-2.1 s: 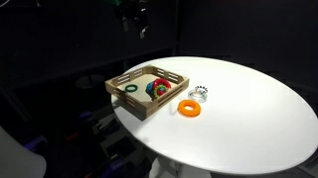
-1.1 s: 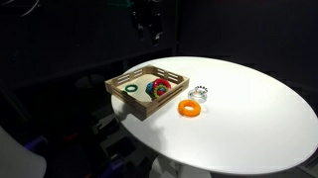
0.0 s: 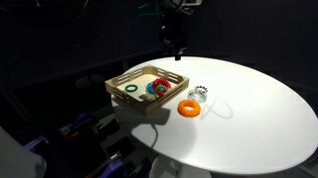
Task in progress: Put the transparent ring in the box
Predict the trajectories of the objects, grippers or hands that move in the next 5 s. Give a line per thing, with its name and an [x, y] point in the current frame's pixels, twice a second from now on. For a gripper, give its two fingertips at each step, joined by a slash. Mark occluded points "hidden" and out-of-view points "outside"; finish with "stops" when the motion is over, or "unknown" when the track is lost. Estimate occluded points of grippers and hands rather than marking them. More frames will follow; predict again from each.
gripper: [177, 60]/[166, 55] [186, 68]/[173, 61] [187, 67]/[174, 61] [191, 69]/[178, 63] [201, 80]/[187, 72] [203, 91]/[189, 82] [208, 97]/[194, 88] [210, 99]/[196, 90] [211, 102]/[197, 92] [210, 104]/[196, 95] [207, 105]/[198, 99]

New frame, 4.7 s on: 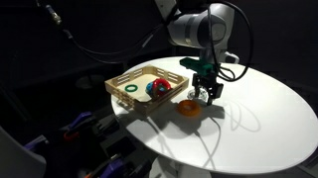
transparent ring: [197, 95] [197, 96] [198, 96] [199, 93] [201, 85] [197, 73] [185, 72] [172, 72] [161, 75] [157, 80] [155, 83]
gripper: [209, 105]/[197, 97] [206, 104]/[199, 100] [204, 103]/[200, 100] [206, 101]/[202, 98] [208, 91]/[204, 89] [206, 80]/[202, 78] [194, 76]/[190, 74] [180, 78]/[176, 76] [170, 80]/[166, 78] [166, 83]/[160, 82] [171, 83]/[156, 79]

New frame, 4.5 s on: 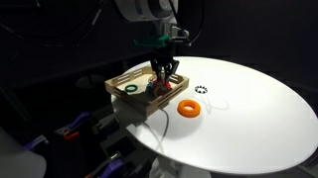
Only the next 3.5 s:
gripper: [167, 84]/[160, 82] [171, 83]/[156, 79] [172, 84]/[157, 79] [174, 82]/[158, 77] [176, 77]/[160, 71] [184, 69]/[167, 63] [189, 55]/[171, 50] [185, 36]/[164, 31]

